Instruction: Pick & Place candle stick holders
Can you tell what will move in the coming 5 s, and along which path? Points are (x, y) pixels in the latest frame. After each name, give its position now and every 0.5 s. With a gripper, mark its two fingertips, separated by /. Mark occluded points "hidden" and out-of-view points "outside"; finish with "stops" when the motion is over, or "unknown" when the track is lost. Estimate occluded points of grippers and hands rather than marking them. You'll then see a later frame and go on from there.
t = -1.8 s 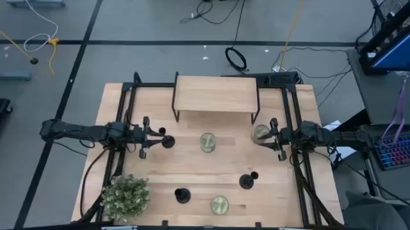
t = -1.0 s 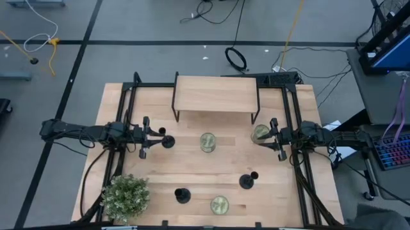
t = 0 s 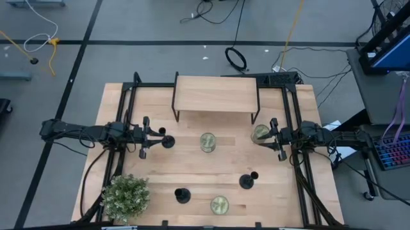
robot's left gripper: (165, 137)/(165, 141) (165, 137)/(165, 141) (165, 137)/(165, 141) (165, 137)/(165, 141) (165, 137)/(165, 141) (165, 137)/(165, 141) (165, 137)/(165, 141) (165, 137)/(165, 141) (165, 137)/(165, 141) (165, 136)/(164, 140) (163, 123)/(163, 127)
robot's right gripper: (259, 144)/(258, 140) (259, 144)/(258, 140) (259, 144)/(258, 140) (259, 144)/(258, 140) (259, 144)/(258, 140) (259, 144)/(258, 140) (259, 144)/(258, 140) (259, 144)/(258, 140) (259, 144)/(258, 140) (261, 141)/(260, 137) (260, 118)/(262, 114)

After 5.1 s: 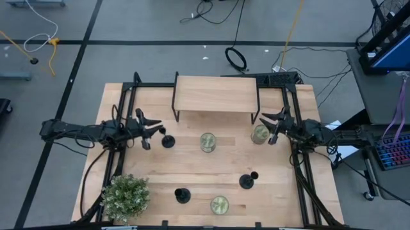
black candlestick holder: (167, 139) (167, 139) (167, 139) (167, 139) (168, 138) (173, 130) (177, 111) (182, 92) (185, 76) stops
robot's left gripper: (162, 122)/(163, 126) (161, 121)/(162, 126) (165, 123)/(167, 133) (167, 126)/(169, 137) (169, 130)/(170, 133) (177, 127)/(177, 128) (192, 101)/(193, 102) (192, 72)/(192, 73) (187, 67)/(188, 68) (186, 66)/(189, 69) (184, 64)/(190, 71)
robot's right gripper: (260, 118)/(261, 114) (262, 114)/(265, 108) (258, 132)/(257, 122) (257, 133)/(257, 123) (256, 135)/(256, 125) (255, 134)/(255, 124) (254, 134)/(254, 124) (252, 135)/(252, 125) (251, 136)/(251, 126) (253, 141)/(252, 131) (261, 161)/(254, 151)

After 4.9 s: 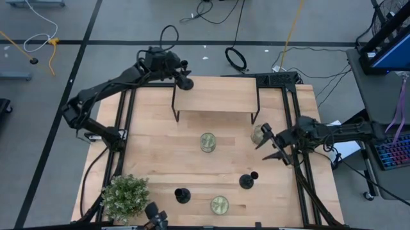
black candlestick holder: (248, 180) (248, 180) (248, 180) (248, 180) (246, 180) (228, 150) (236, 90) (245, 77) stops
robot's left gripper: (185, 65)/(191, 71) (180, 60)/(186, 69) (174, 65)/(179, 76) (173, 77)/(177, 87) (166, 95)/(168, 106) (159, 93)/(161, 104) (159, 93)/(161, 104) (159, 93)/(161, 104) (159, 93)/(161, 105) (164, 101)/(165, 113) (173, 138)/(168, 149)
robot's right gripper: (262, 159)/(255, 149) (260, 176)/(249, 164) (252, 182)/(243, 171) (250, 182)/(247, 179) (247, 180)/(246, 180) (235, 150)/(235, 150) (236, 75)/(236, 75) (245, 73)/(246, 72) (247, 74)/(249, 73) (247, 76)/(252, 73) (251, 79)/(257, 74)

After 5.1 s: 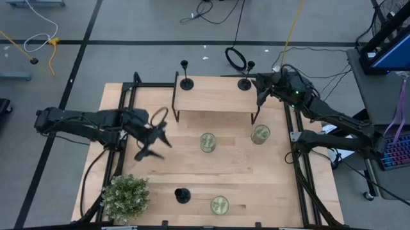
black candlestick holder: (182, 195) (182, 195) (182, 195) (182, 195) (182, 195) (182, 195) (186, 189) (212, 137) (224, 99) (219, 84) (216, 79)
robot's left gripper: (172, 149)/(164, 160) (172, 161)/(164, 171) (176, 172)/(169, 181) (185, 185)/(178, 192) (184, 191)/(178, 196) (185, 195)/(179, 199) (187, 193)/(185, 194) (211, 134)/(211, 136) (226, 91)/(226, 93) (222, 74)/(223, 76) (218, 69)/(219, 71)
robot's right gripper: (251, 81)/(257, 75) (246, 92)/(250, 85) (245, 95)/(249, 88) (245, 95)/(249, 88) (245, 96)/(249, 89) (245, 96)/(249, 88) (245, 96)/(249, 89) (245, 95)/(249, 88) (245, 96)/(249, 89) (245, 100)/(249, 93) (245, 101)/(249, 93)

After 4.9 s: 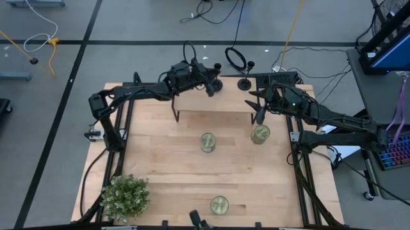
robot's left gripper: (219, 69)/(220, 71) (216, 72)/(218, 74) (214, 73)/(216, 76) (215, 76)/(217, 79) (214, 75)/(215, 78) (212, 77)/(213, 80) (211, 77)/(213, 80) (209, 78)/(211, 81) (209, 81)/(211, 83) (213, 81)/(215, 83) (216, 80)/(217, 81)

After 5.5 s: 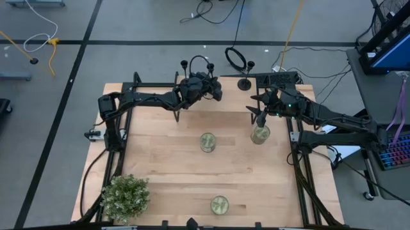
green glass candle: (208, 142) (208, 142) (208, 142) (208, 142) (207, 142) (207, 142) (205, 141) (198, 122) (190, 100) stops
robot's left gripper: (216, 77)/(217, 77) (218, 78)/(219, 79) (216, 80)/(221, 86) (211, 90)/(216, 97) (209, 133)/(209, 142) (209, 141)/(208, 150) (207, 140)/(207, 141) (202, 126)/(202, 127) (191, 100)/(191, 100) (190, 98)/(191, 99) (192, 96)/(192, 98)
robot's right gripper: (246, 106)/(250, 98) (246, 106)/(250, 98) (246, 107)/(250, 98) (247, 108)/(251, 100) (246, 117)/(249, 108) (246, 120)/(248, 111) (246, 120)/(248, 111) (246, 120)/(249, 111) (246, 120)/(249, 111) stops

